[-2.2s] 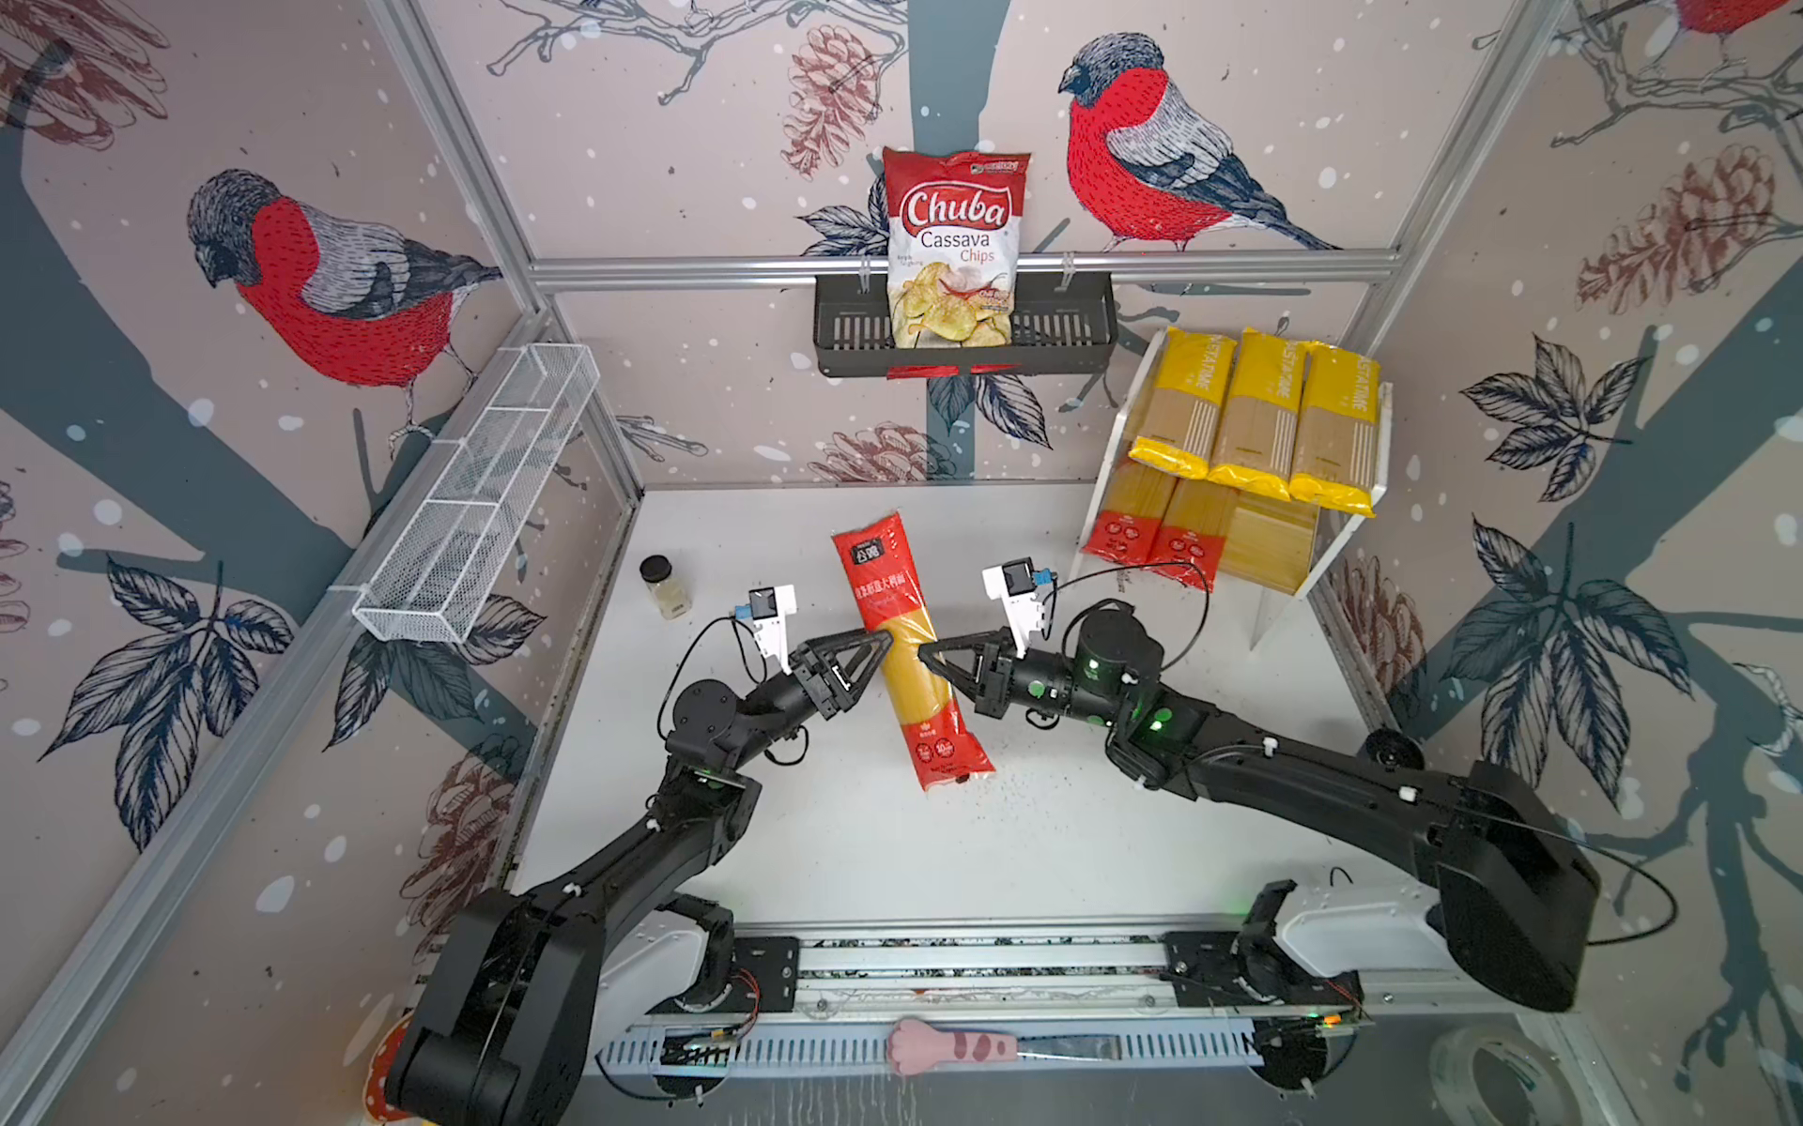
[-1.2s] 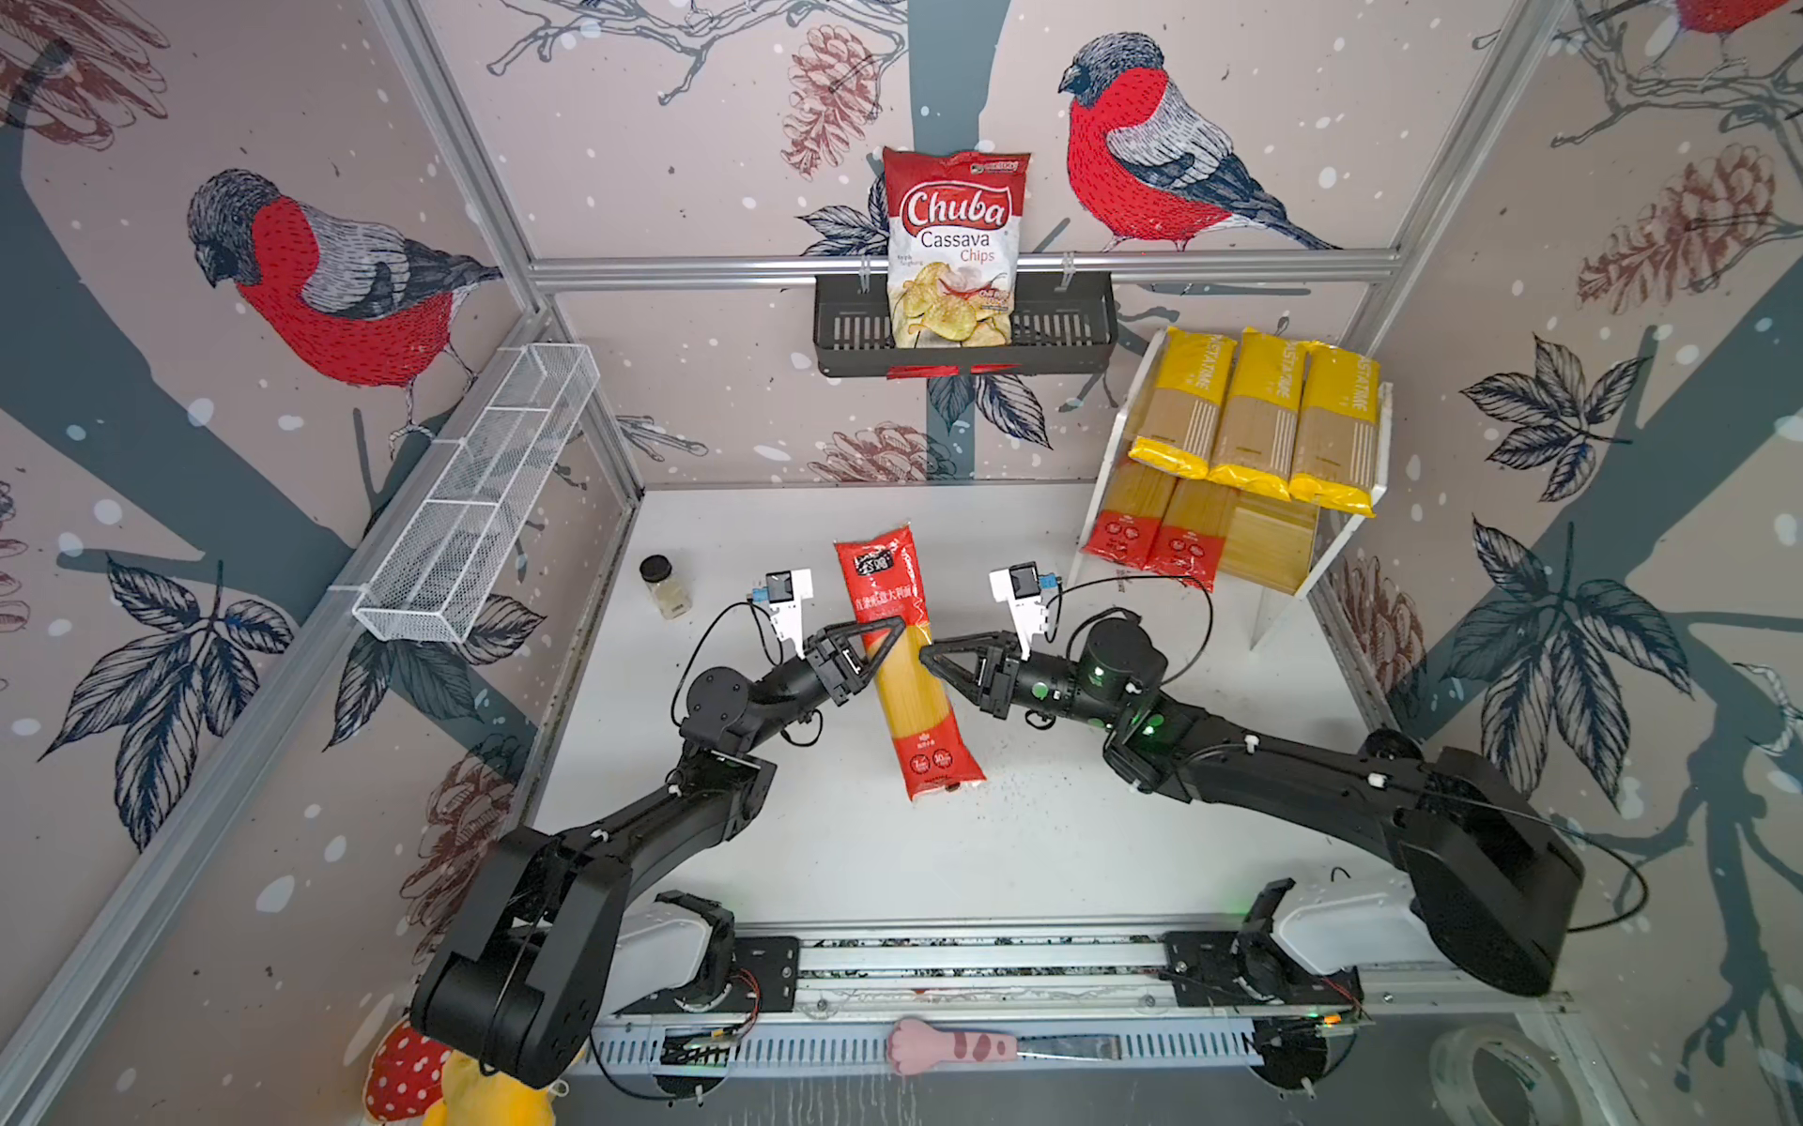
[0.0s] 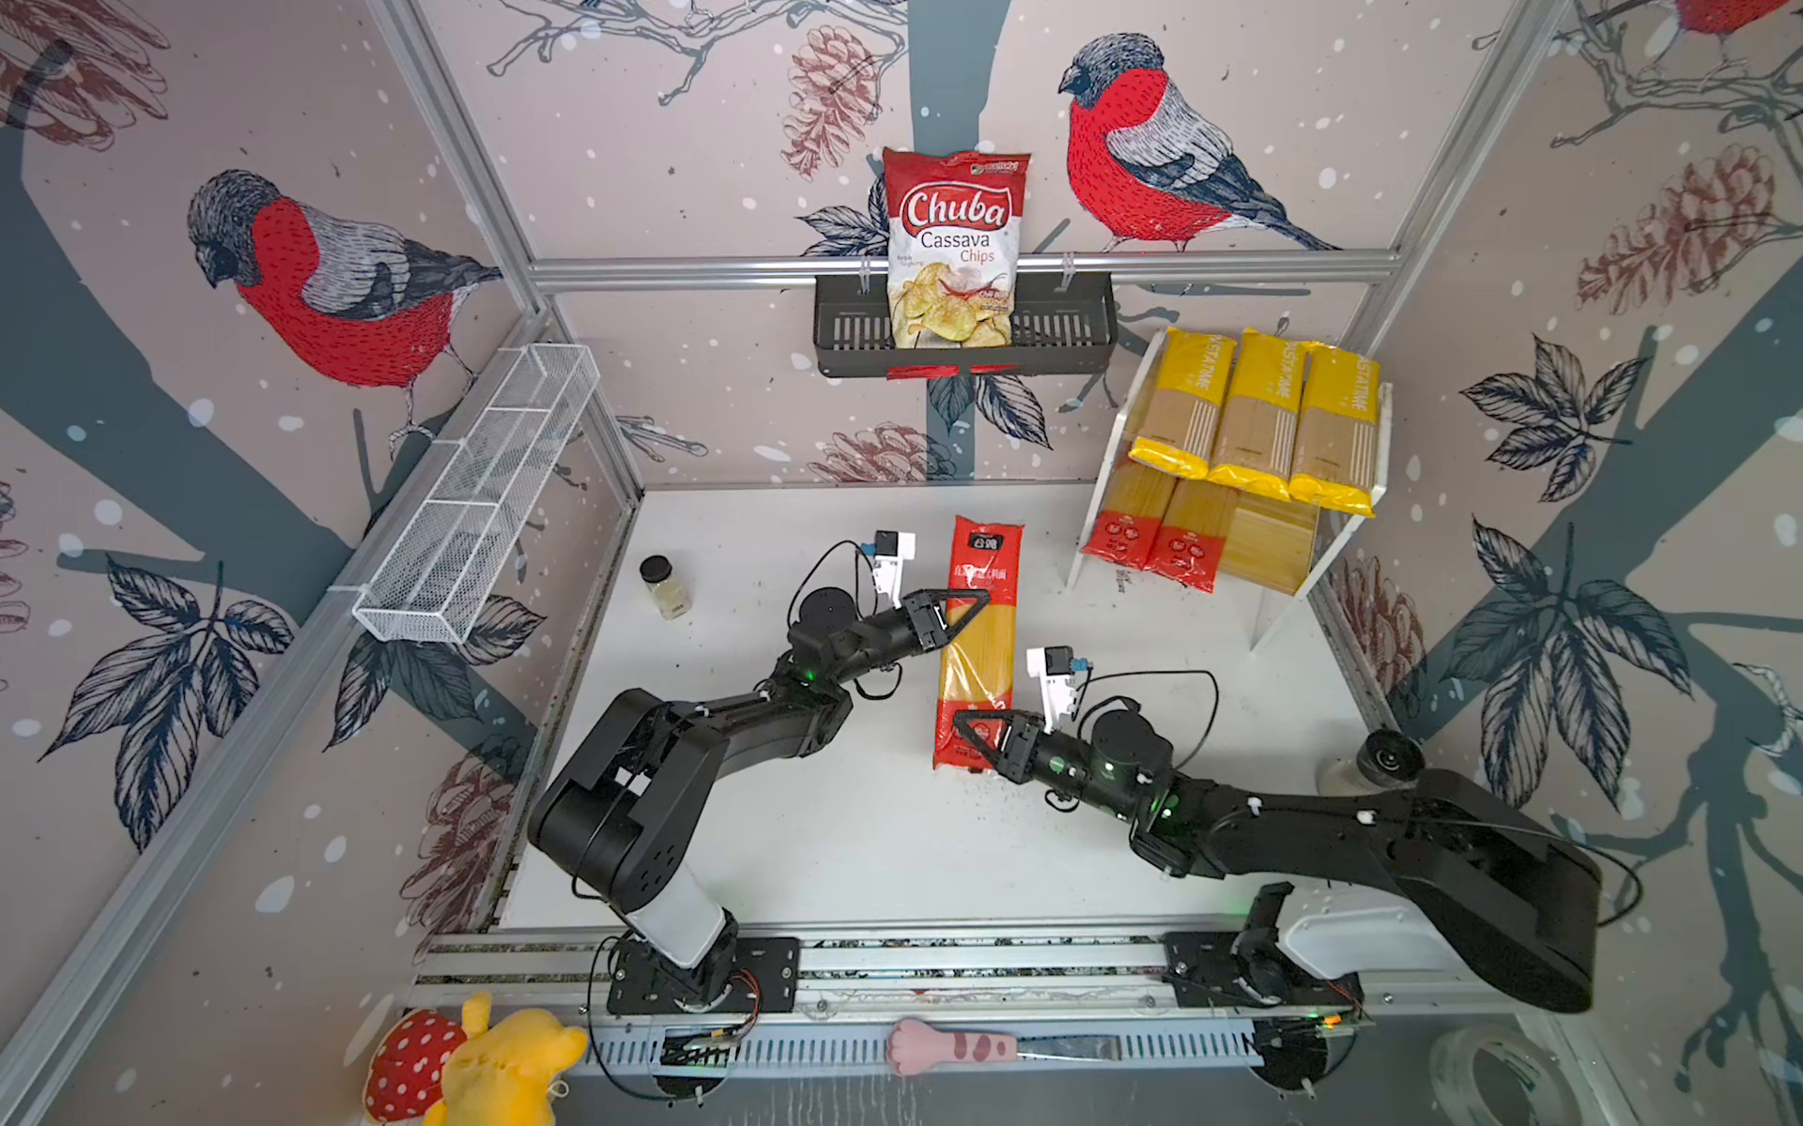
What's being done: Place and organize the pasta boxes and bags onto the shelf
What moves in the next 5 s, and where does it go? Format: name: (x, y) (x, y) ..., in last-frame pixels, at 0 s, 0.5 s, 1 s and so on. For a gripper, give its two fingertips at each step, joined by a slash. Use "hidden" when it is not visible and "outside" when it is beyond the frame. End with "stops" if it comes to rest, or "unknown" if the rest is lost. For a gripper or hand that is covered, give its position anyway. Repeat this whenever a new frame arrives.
red spaghetti bag: (978, 645) (1019, 626) (1099, 603) (1177, 576) (1229, 544) (1247, 521) (1257, 524) stops
robot's left gripper: (984, 596)/(987, 594) (979, 593)/(991, 586) (947, 634)/(966, 626) (932, 649)/(952, 642) (927, 665)/(948, 657) stops
robot's right gripper: (957, 715)/(962, 714) (984, 690)/(989, 690) (1056, 662)/(1062, 665) (1136, 621)/(1145, 628) (1190, 587)/(1199, 596) (1199, 561)/(1208, 569) (1210, 567)/(1226, 583) (1212, 581)/(1229, 607) (1214, 595)/(1219, 604) (1219, 590)/(1224, 596) (1232, 601)/(1244, 620)

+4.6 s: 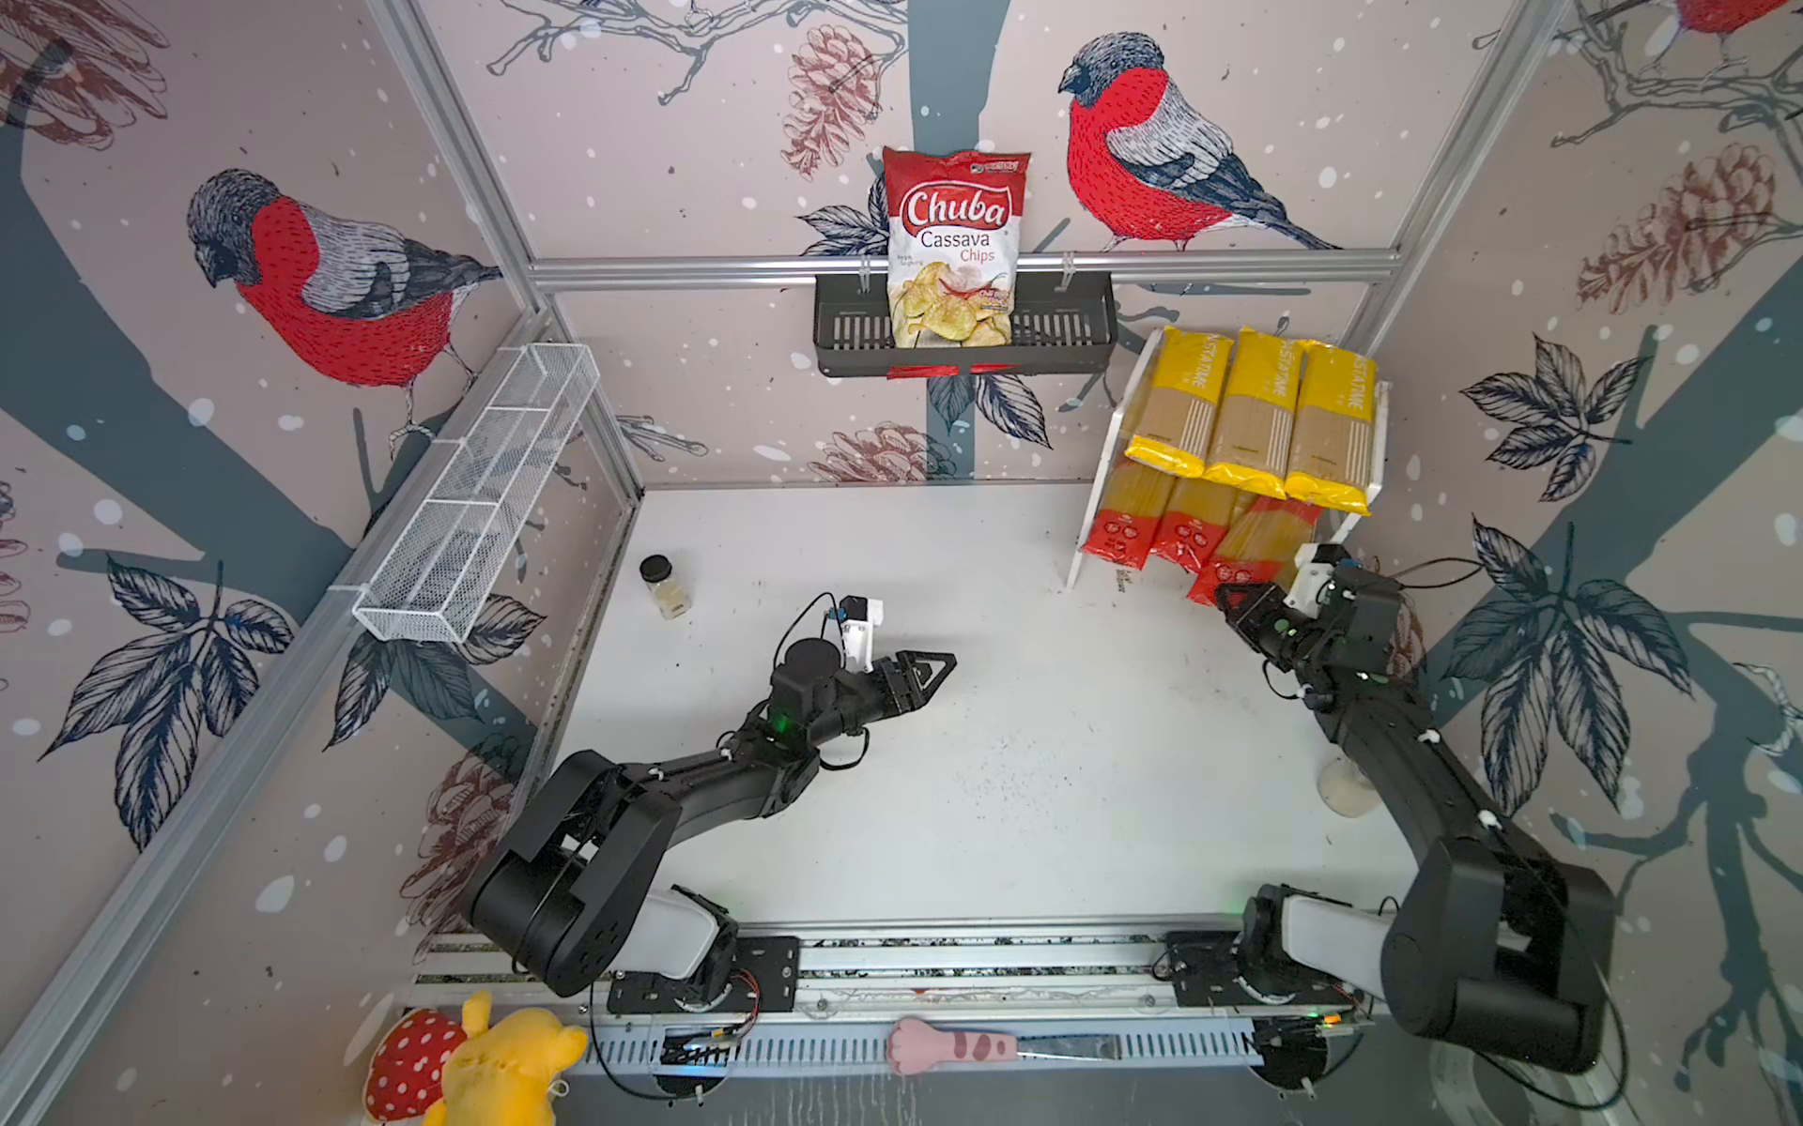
robot's right gripper: (1218, 589)/(1224, 595) (1230, 602)/(1242, 625) (1228, 600)/(1231, 614) (1257, 611)/(1258, 614) (1214, 598)/(1214, 599) (1224, 622)/(1225, 623) (1262, 614)/(1263, 617) (1249, 603)/(1254, 622) (1255, 596)/(1257, 602) (1258, 586)/(1261, 596) (1179, 630)/(1193, 651)

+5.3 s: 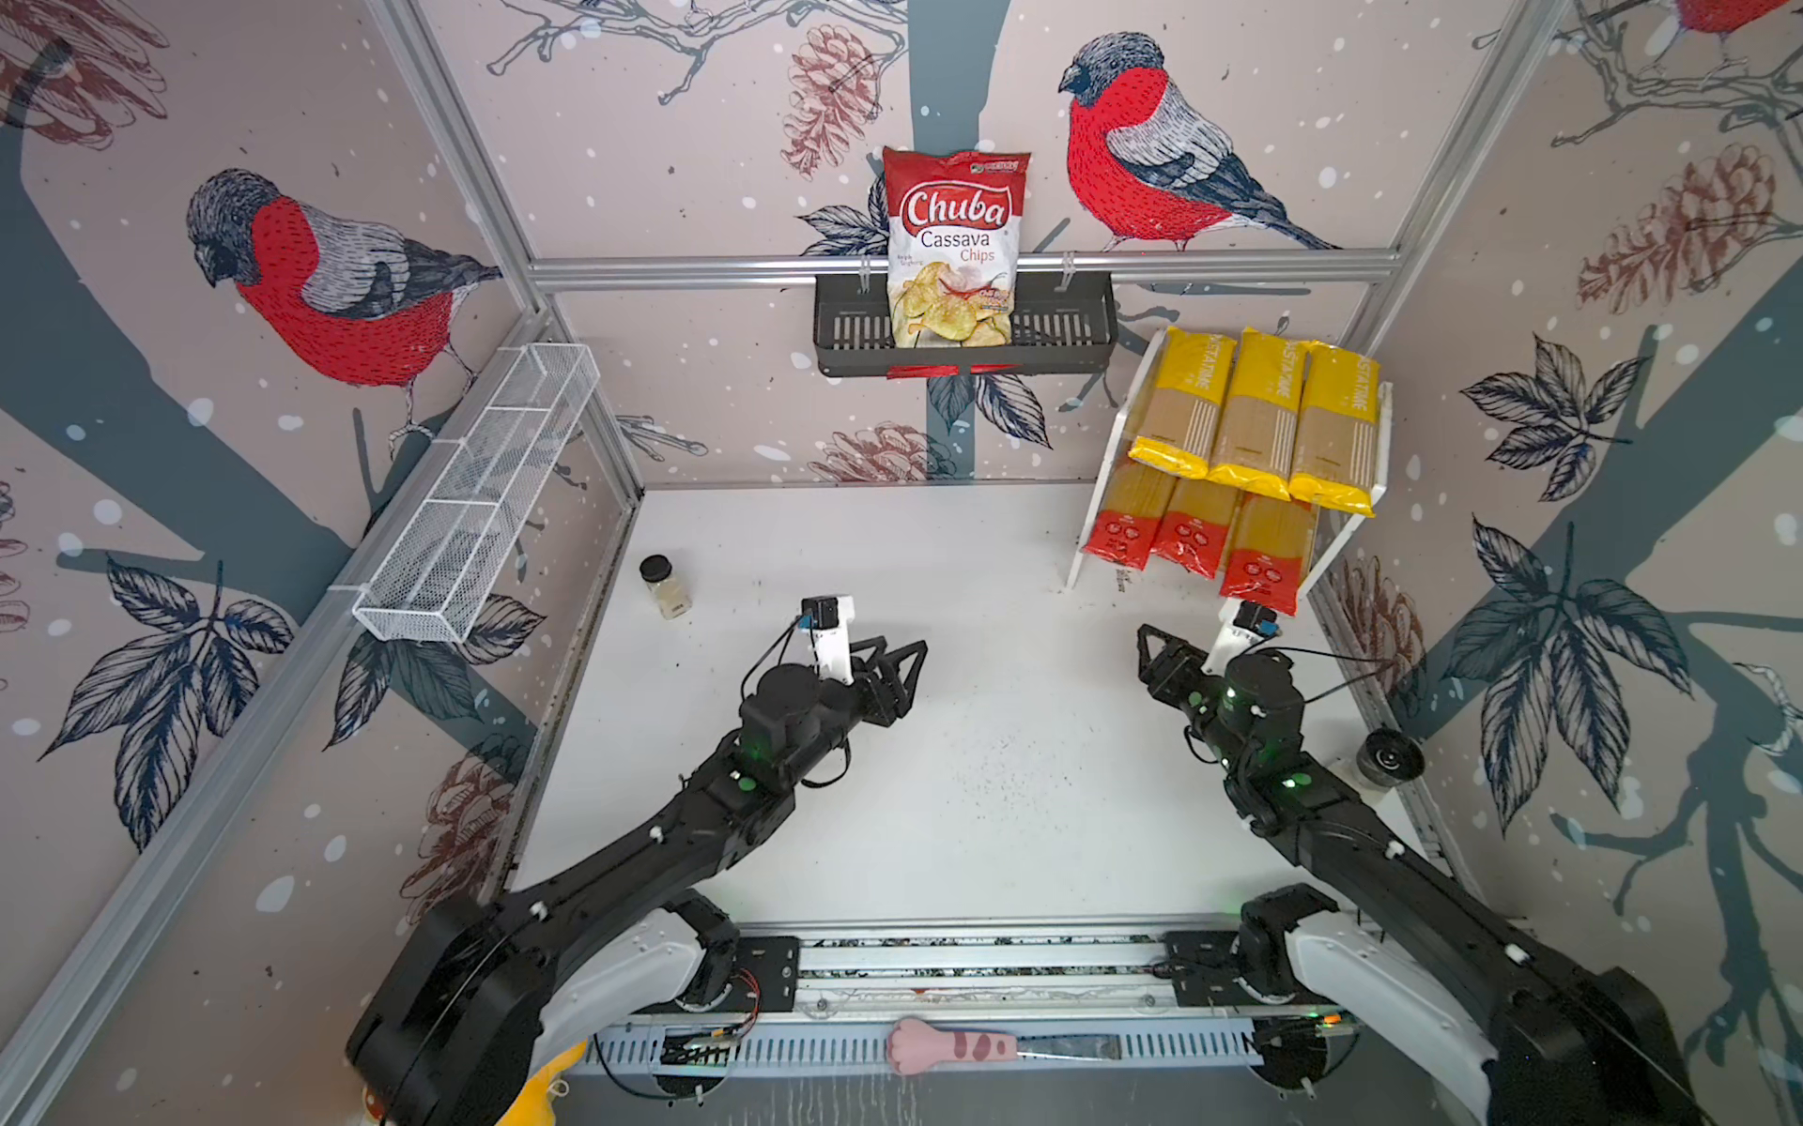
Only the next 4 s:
robot's left gripper: (887, 640)/(924, 646) (718, 623)/(779, 615) (675, 663)/(735, 648) (678, 652)/(738, 637) stops
robot's right gripper: (1144, 629)/(1174, 643) (1236, 589)/(1289, 616) (1230, 613)/(1286, 635) stops

